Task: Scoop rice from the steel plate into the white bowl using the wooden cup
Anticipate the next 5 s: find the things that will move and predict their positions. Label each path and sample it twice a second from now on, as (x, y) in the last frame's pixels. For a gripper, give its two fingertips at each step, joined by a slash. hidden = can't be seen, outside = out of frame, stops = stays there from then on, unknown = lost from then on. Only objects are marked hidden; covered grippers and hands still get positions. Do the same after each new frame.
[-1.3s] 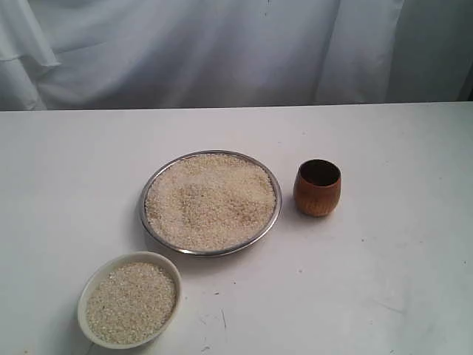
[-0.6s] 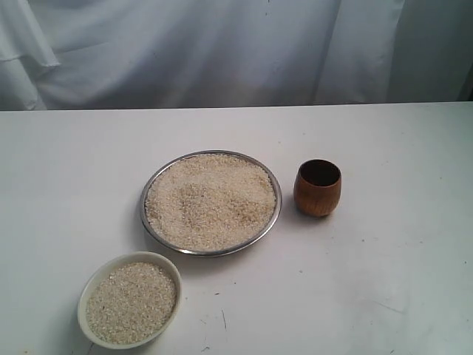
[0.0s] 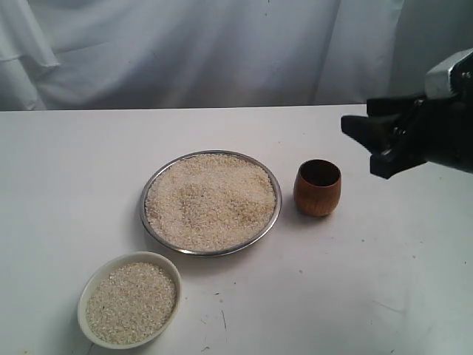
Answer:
wooden cup: (317, 188) (317, 188) (317, 188) (317, 188) (317, 188) (317, 187) (317, 187) (317, 186) (319, 182) (320, 149) (319, 96)
robot's right gripper: (281, 112)/(303, 92) (273, 151)/(296, 131) (271, 136)/(298, 115) (270, 185)/(304, 141) (262, 197)/(296, 161) (251, 187)/(282, 156) (236, 196)/(266, 162) (238, 187)/(263, 167) (240, 179)/(266, 164) (239, 167)/(267, 157) (239, 100)/(264, 65)

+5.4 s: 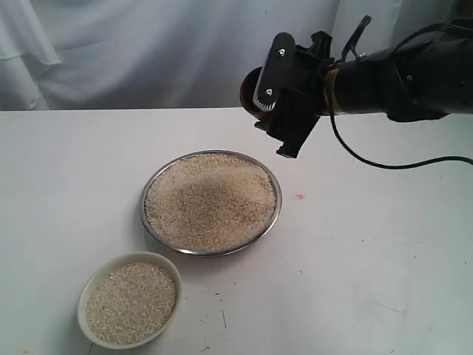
wooden cup: (266, 95) (251, 114) (236, 133) (223, 152) (217, 172) (220, 184) (226, 193) (225, 196) (220, 194) (201, 171) (174, 174)
robot's right gripper: (200, 113)/(209, 62) (217, 123)/(194, 79) (192, 126)/(155, 98) (182, 149)/(143, 127) (178, 174)/(141, 148) (186, 195)/(151, 166) (188, 209)/(156, 177) (188, 224)/(166, 186) (174, 224)/(161, 183) (148, 193)/(138, 150) (118, 212)/(92, 165)

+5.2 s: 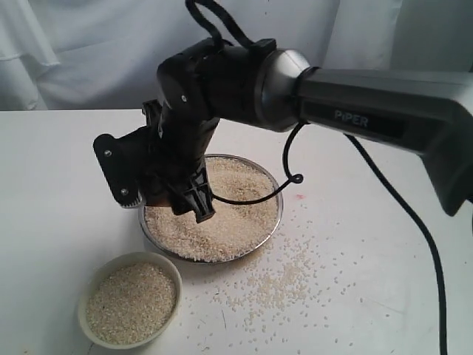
wooden cup: (163, 181) hidden hidden (160, 225) (142, 223) (126, 220) (123, 212) (127, 209) hidden hidden (231, 137)
robot's right gripper: (120, 214)/(90, 168) (128, 238)/(86, 198) (120, 250)/(70, 216) (125, 247)/(67, 220) (101, 254)/(33, 234) (86, 234)/(13, 222) (85, 226)/(10, 216) (86, 226)/(16, 206) (116, 208)/(87, 150) (176, 147)/(161, 97) (194, 131)/(161, 99)

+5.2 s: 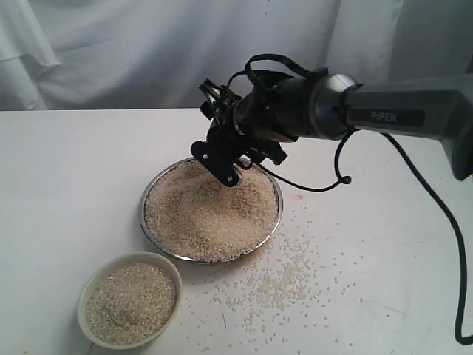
wooden cup: (231, 137) (202, 153) (200, 161) hidden hidden hidden (216, 196) (208, 188) (176, 191) hidden hidden
robot's right gripper: (185, 134)/(148, 106) (162, 151)/(120, 133) (154, 152)/(113, 134) (164, 172)/(124, 153) (175, 196)/(134, 175) (182, 209)/(145, 184) (173, 224)/(144, 190) (168, 217)/(144, 180) (140, 223)/(105, 185) (134, 234)/(89, 202) (112, 249)/(59, 217)

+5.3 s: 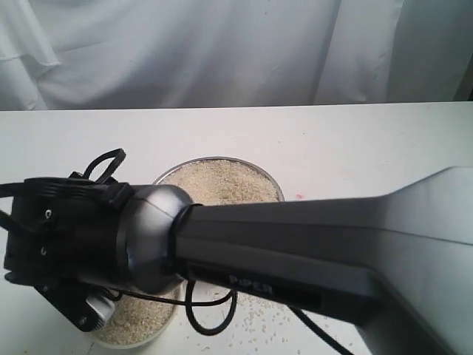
wooden cup: hidden hidden (154, 206) (155, 219) (139, 222) (131, 217) (122, 212) (113, 206) hidden (185, 196) hidden
robot's right gripper: (112, 254)/(57, 221) (108, 237)/(47, 207) (125, 221)/(62, 199) (136, 230)/(76, 207) (108, 243)/(39, 225) (101, 228)/(28, 215) (85, 220)/(5, 211) (80, 218)/outside (111, 239)/(41, 216) (159, 201)/(115, 163) (202, 153)/(172, 115)

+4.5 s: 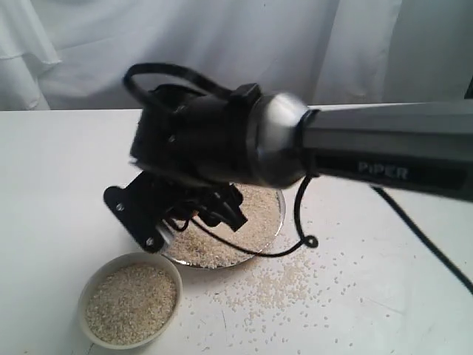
wooden cup: (185, 196) hidden hidden (176, 174) hidden hidden hidden (200, 203) (182, 202) (164, 202) hidden
robot's right gripper: (161, 198)/(119, 159) (203, 153)/(173, 115) (184, 145)/(146, 119) (136, 172)/(91, 154) (150, 184)/(105, 170) (170, 205)/(127, 189) (174, 219)/(136, 193) (176, 224)/(141, 195) (171, 206)/(139, 173) (123, 222)/(73, 192) (128, 235)/(74, 212)

